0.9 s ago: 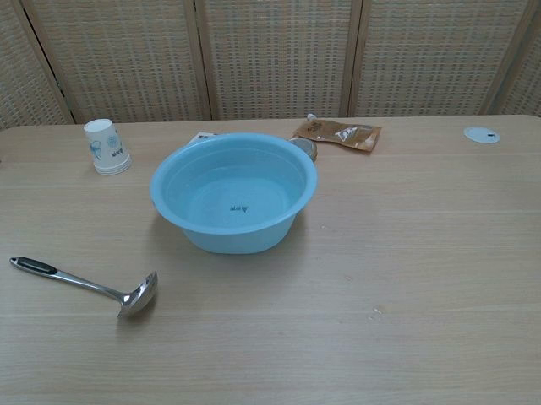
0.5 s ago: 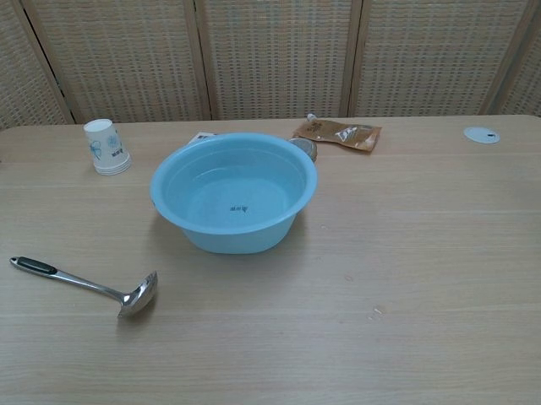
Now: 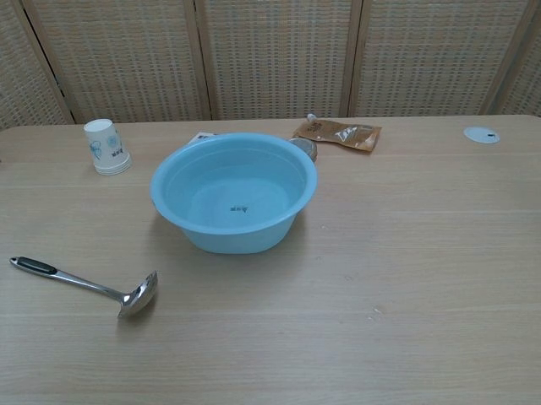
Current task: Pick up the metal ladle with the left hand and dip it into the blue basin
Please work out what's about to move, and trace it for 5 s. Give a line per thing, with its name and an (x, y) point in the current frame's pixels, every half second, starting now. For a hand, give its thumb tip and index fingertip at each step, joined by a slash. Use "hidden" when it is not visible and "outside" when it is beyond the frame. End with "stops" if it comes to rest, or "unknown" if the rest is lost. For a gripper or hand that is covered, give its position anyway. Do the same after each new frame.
metal ladle with black handle: (91, 285) (91, 285) (91, 285) (91, 285) (91, 285) (91, 285) (92, 285) (92, 286) (99, 284) (110, 262) (123, 227)
left robot hand: outside (2, 224)/(70, 170) (13, 269)/(71, 224) (33, 262)/(61, 241) (31, 271)/(53, 255) (35, 278)/(55, 262) (41, 276)/(56, 265) (45, 274)/(57, 267) (51, 263)/(62, 255) (52, 237)/(62, 228) (58, 198)/(70, 187)

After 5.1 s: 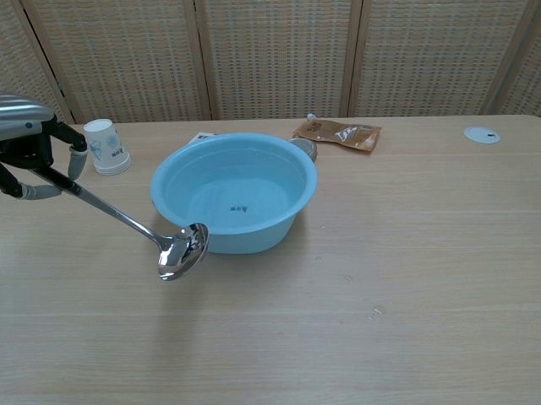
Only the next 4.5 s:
metal ladle with black handle: (125, 219) (166, 151) (192, 155) (206, 169) (207, 177) (210, 182) (212, 183) (217, 167) (224, 146) (213, 140)
left robot hand: (60, 191)/(72, 179) (97, 126)/(109, 116) (134, 129)/(144, 122) (156, 144)/(163, 136) (161, 149)/(168, 142) (165, 152)/(172, 145) (169, 153)/(176, 146) (173, 137)/(180, 130) (175, 120)/(182, 112) (161, 112)/(169, 104)

